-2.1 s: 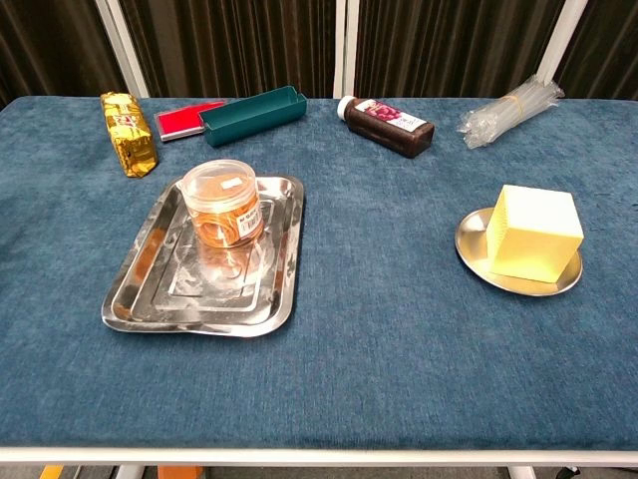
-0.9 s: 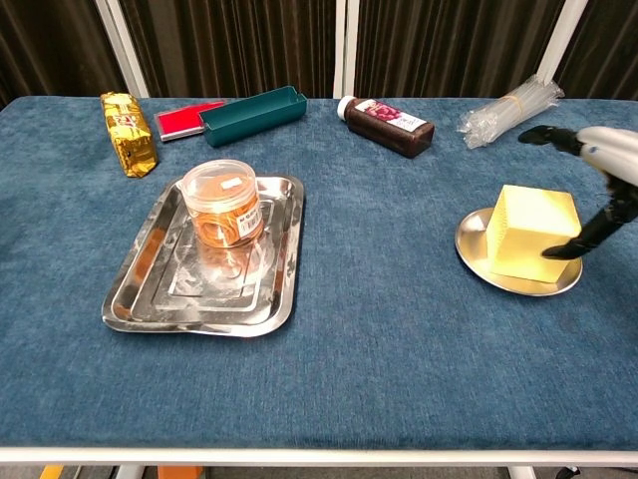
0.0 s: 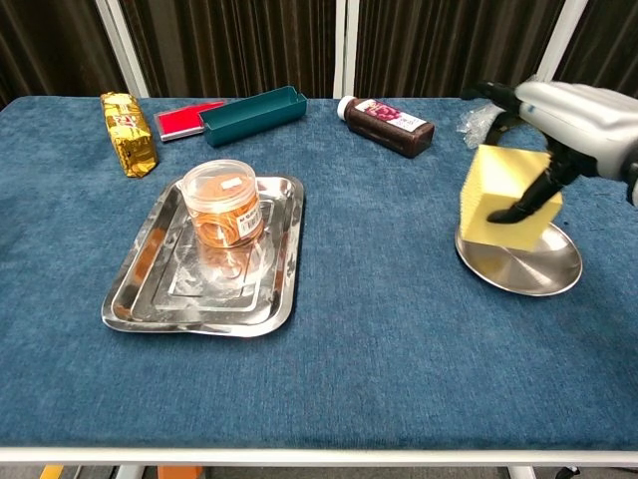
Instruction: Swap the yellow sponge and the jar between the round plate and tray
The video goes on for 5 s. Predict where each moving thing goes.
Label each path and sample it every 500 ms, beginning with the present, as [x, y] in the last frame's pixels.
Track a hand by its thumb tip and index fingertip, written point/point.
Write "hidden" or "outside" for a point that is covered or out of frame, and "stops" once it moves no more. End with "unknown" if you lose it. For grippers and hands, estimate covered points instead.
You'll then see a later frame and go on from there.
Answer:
yellow sponge cube: [509, 198] [412, 225] [393, 252] stops
clear jar of rubber bands: [222, 204] [222, 204] [222, 204] [222, 204] [222, 204] [222, 204] [226, 200] [259, 181] [327, 162] [359, 176] [357, 181]
left robot hand: outside outside outside outside [89, 194]/[133, 79] [186, 224]/[245, 135] [221, 223]/[266, 166] [259, 204]/[297, 154] [327, 184]/[366, 135] [354, 189]/[400, 130] [293, 171]/[349, 82]
right robot hand: [488, 218]/[463, 95] [395, 249]/[346, 128] [405, 257]/[352, 137] [442, 231]/[391, 101] outside outside outside outside outside outside outside

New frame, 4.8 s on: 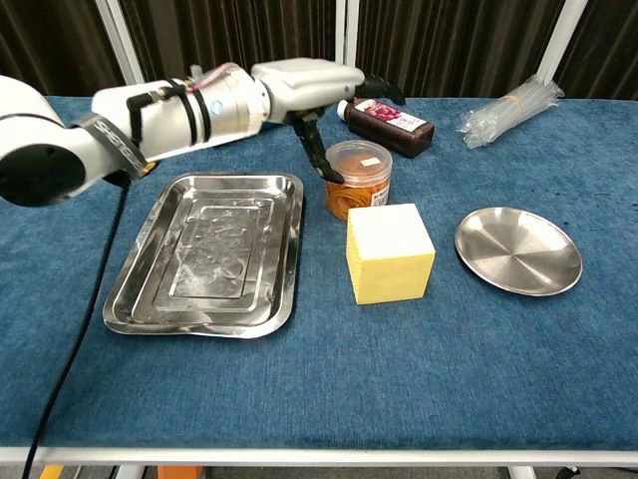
clear jar of rubber bands: [357, 181] [357, 181] [357, 181] [357, 181] [360, 176] [377, 156] [477, 172] [513, 211] [517, 227] stops
left robot hand: [342, 181]/[403, 102] [190, 167]/[235, 61] [27, 187]/[53, 58] outside outside outside outside outside outside [50, 254]/[85, 120] [231, 263]/[289, 132]
right robot hand: outside outside [533, 152]/[491, 35] [422, 186]/[365, 96] [384, 199]/[328, 121] [386, 180]/[345, 119] [484, 200]/[445, 140] [520, 239]/[481, 179] [539, 251]/[482, 157] [573, 195]/[526, 80] outside

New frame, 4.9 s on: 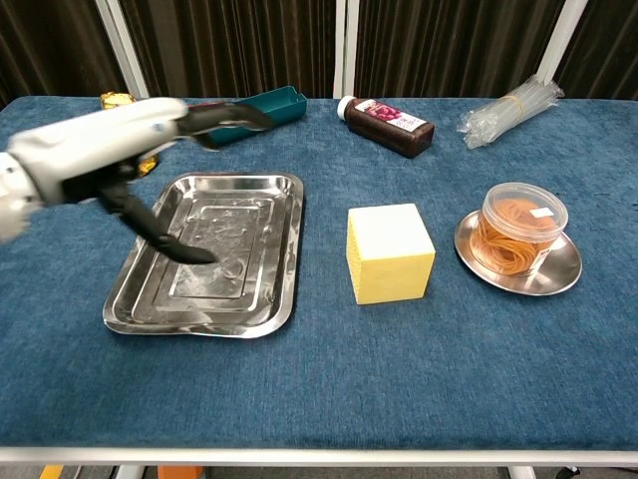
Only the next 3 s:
yellow sponge cube: [390, 253] [390, 253] [390, 253] [388, 253] [382, 253] [364, 226] [229, 200]
left robot hand: [214, 258]/[271, 125] [298, 281]/[363, 160] [358, 295]/[429, 185] [375, 292]/[438, 204] [392, 279]/[424, 234] [371, 249]/[405, 203] [239, 217]/[263, 176]

